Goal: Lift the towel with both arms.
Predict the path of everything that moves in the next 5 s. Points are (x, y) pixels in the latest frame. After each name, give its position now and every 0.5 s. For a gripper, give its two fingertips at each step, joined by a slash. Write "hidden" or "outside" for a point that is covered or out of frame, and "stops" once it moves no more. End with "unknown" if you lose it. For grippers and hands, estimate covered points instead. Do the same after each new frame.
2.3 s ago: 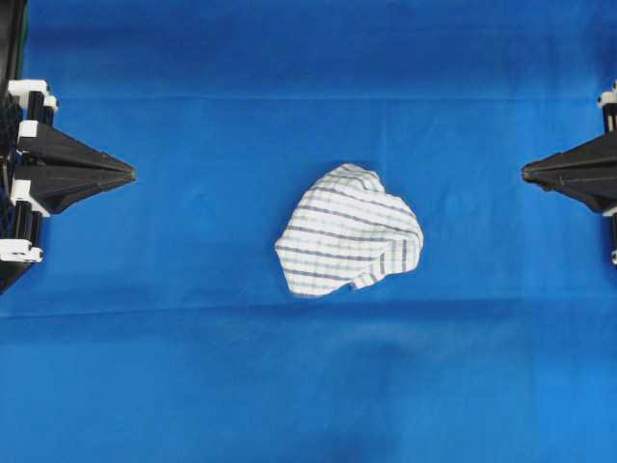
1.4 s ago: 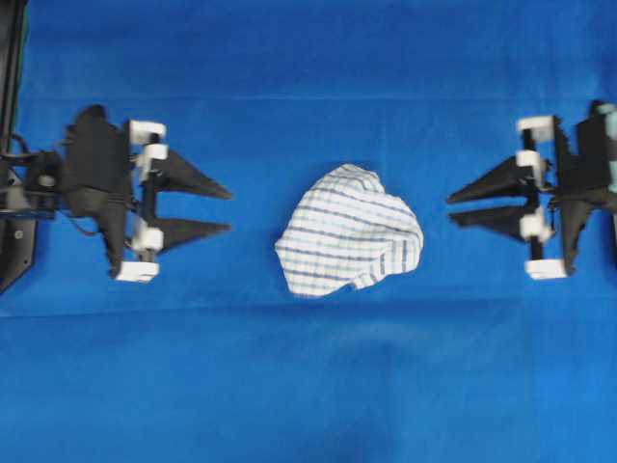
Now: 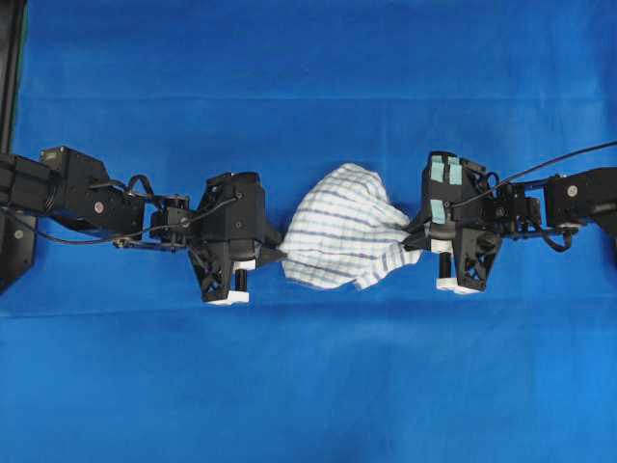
white towel with blue stripes: (347, 230) (339, 225) (322, 187) (308, 127) (306, 103) (290, 151) (285, 180) stops
robot's left gripper: (288, 246)/(288, 256) (280, 237)/(279, 242) (239, 177)/(239, 183) (196, 108)/(196, 116) (203, 93)/(203, 102) (200, 36)/(200, 144) (218, 76)/(218, 171) (249, 150)/(249, 221) (255, 191)/(253, 252) (253, 205)/(251, 261) (245, 231)/(245, 235)
robot's right gripper: (404, 249)/(405, 230) (404, 238)/(404, 217) (409, 174)/(410, 147) (421, 98)/(424, 64) (425, 88)/(429, 53) (421, 106)/(436, 5) (416, 125)/(429, 34) (378, 186)/(386, 114) (361, 219)/(369, 159) (358, 229)/(365, 173) (360, 211)/(363, 194)

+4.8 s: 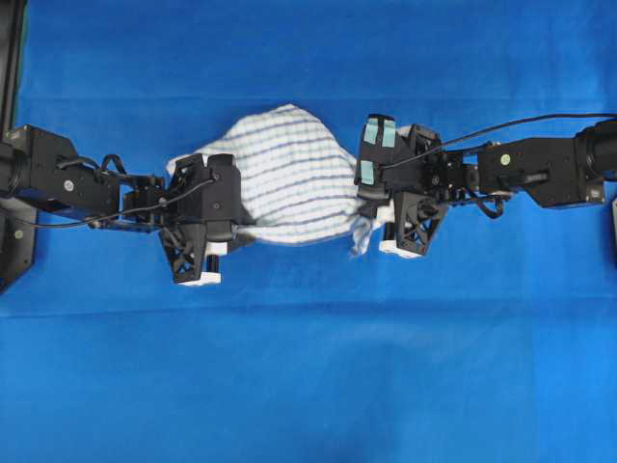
white towel with blue stripes: (287, 179) (286, 177) (310, 170) (321, 113) (326, 71) (325, 83) (322, 140) (316, 159) stops
robot's left gripper: (249, 223)/(248, 243) (246, 226)/(245, 230) (264, 178)/(265, 183) (273, 103)/(273, 110) (274, 25)/(275, 34) (273, 18)/(274, 30) outside/(270, 79) (268, 39)/(274, 133) (256, 109)/(261, 184) (252, 151)/(255, 214) (251, 168)/(254, 222)
robot's right gripper: (359, 222)/(364, 184) (360, 210)/(362, 192) (370, 160)/(374, 139) (402, 79)/(408, 51) outside outside (430, 17)/outside (411, 84)/outside (393, 155)/(406, 87) (375, 192)/(386, 135) (371, 204)/(381, 151)

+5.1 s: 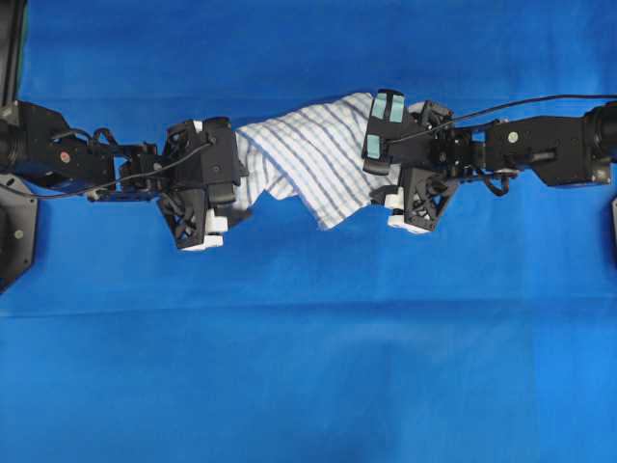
white towel with blue stripes: (316, 159) (312, 158) (308, 144) (310, 102) (305, 58) (328, 81) (359, 124) (357, 140) (347, 147) stops
robot's left gripper: (251, 173)/(254, 216) (251, 188)/(252, 195) (253, 166)/(254, 174) (240, 113)/(241, 123) (219, 49)/(220, 61) (216, 32)/(217, 44) outside/(205, 73) outside/(207, 81) (253, 78)/(261, 157) (274, 121)/(281, 187) (288, 148)/(292, 205)
robot's right gripper: (371, 204)/(381, 152) (373, 187)/(377, 167) (375, 148)/(380, 126) (409, 62)/(418, 32) outside outside outside (439, 14)/outside (431, 110)/(452, 34) (429, 168)/(444, 104) (412, 194)/(424, 137)

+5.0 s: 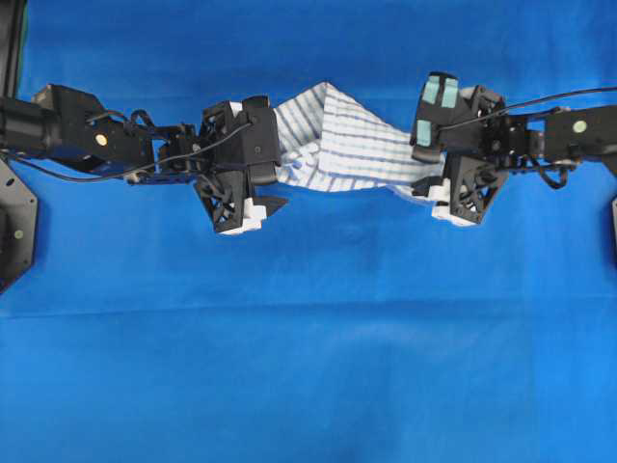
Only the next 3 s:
white towel with blue stripes: (347, 147) (347, 146) (346, 142) (341, 105) (331, 77) (320, 73) (309, 69)
robot's left gripper: (288, 148)/(292, 205) (288, 161)/(290, 181) (286, 158)/(287, 163) (258, 118)/(258, 125) (225, 48)/(226, 57) (214, 9)/(215, 19) outside/(218, 43)
robot's right gripper: (412, 194)/(424, 138) (411, 184)/(417, 154) (408, 172)/(412, 152) (409, 106)/(416, 83) (415, 19)/outside outside outside

